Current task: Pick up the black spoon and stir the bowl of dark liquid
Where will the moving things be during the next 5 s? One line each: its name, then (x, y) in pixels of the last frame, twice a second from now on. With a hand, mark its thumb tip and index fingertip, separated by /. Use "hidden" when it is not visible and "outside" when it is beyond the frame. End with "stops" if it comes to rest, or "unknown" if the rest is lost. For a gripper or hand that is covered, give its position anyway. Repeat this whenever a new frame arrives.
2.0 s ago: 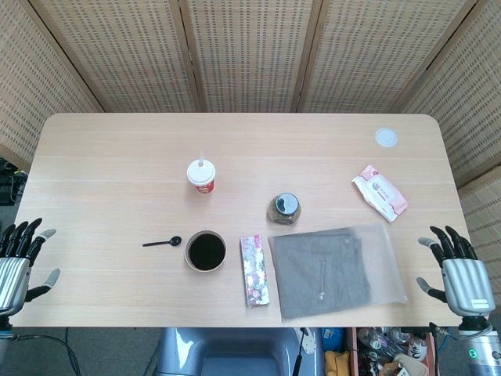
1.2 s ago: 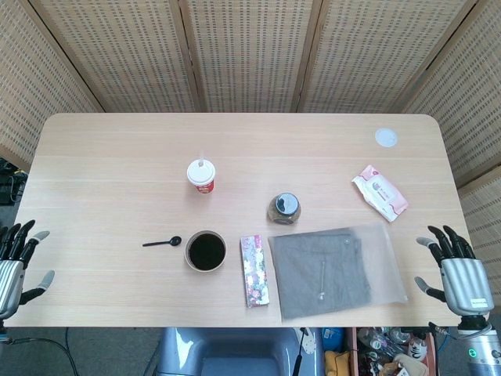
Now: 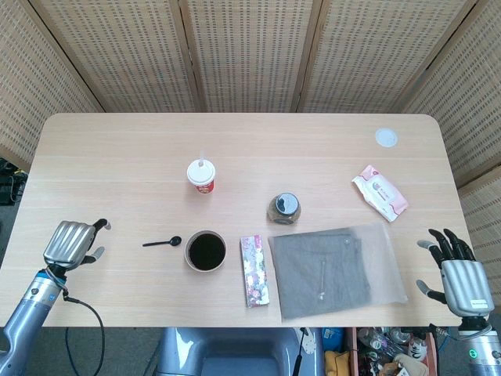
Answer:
black spoon: (165, 242) (165, 242) (165, 242) (165, 242) (165, 242) (165, 242) (165, 244) (164, 244) (157, 243) (157, 228) (171, 233)
left robot hand: (103, 248)/(109, 227) (124, 244)/(128, 231) (138, 244)/(141, 235) (144, 246)/(146, 239) (146, 248)/(147, 241) (147, 248)/(148, 241) (147, 248)/(149, 241) (146, 248)/(147, 242) (139, 243)/(141, 237) (137, 223)/(141, 217) (159, 224)/(165, 219)
right robot hand: (417, 281)/(418, 242) (419, 283)/(420, 244) (422, 284)/(423, 245) (425, 286)/(426, 247) (426, 287)/(429, 248) stops

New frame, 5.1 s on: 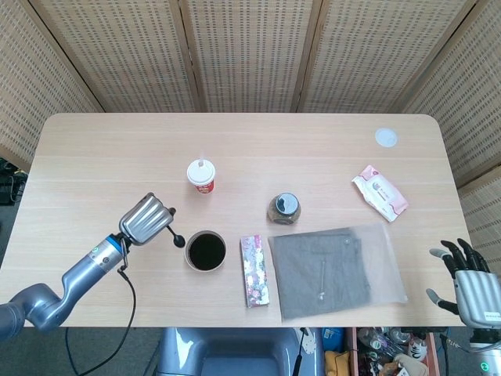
black spoon: (175, 235) (189, 247) (205, 249) (211, 246) (206, 246) (214, 249) (212, 243) (208, 253) (213, 250) stops
left robot hand: (165, 226)/(171, 221) (184, 238)/(190, 235) (202, 238)/(208, 235) (208, 236)/(215, 233) (204, 235)/(210, 232) (213, 238)/(219, 235) (209, 233)/(216, 229) (205, 243)/(211, 239) (210, 239)/(217, 236) stops
right robot hand: (427, 290)/(431, 251) (429, 292)/(433, 252) (433, 294)/(437, 254) (436, 295)/(440, 255) (436, 295)/(440, 256) (439, 296)/(444, 257) (440, 297)/(445, 258) (439, 297)/(444, 257) (440, 298)/(446, 258) stops

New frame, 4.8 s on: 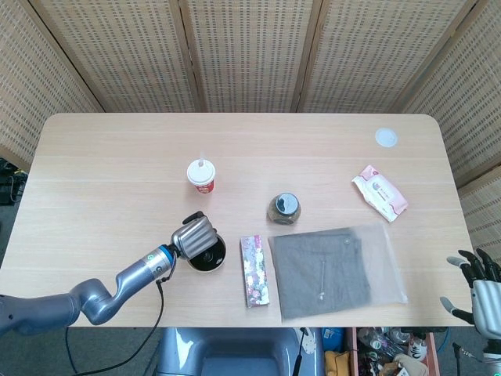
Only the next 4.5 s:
black spoon: (207, 251) (215, 245) (207, 244) (205, 244) stops
left robot hand: (204, 240)/(211, 237) (213, 236)/(219, 233) (203, 233)/(210, 230) (200, 232)/(207, 228) (201, 234)/(207, 230) (201, 234)/(208, 229) (191, 233)/(201, 223) (157, 231)/(167, 211) (99, 244)/(99, 215) (78, 267)/(70, 224)
right robot hand: (441, 298)/(448, 258) (442, 299)/(449, 260) (440, 298)/(446, 259) (439, 299)/(445, 260) (439, 299)/(446, 260) (441, 299)/(447, 260) (440, 299)/(446, 259) (434, 295)/(438, 255) (427, 292)/(430, 253) (423, 290)/(425, 250)

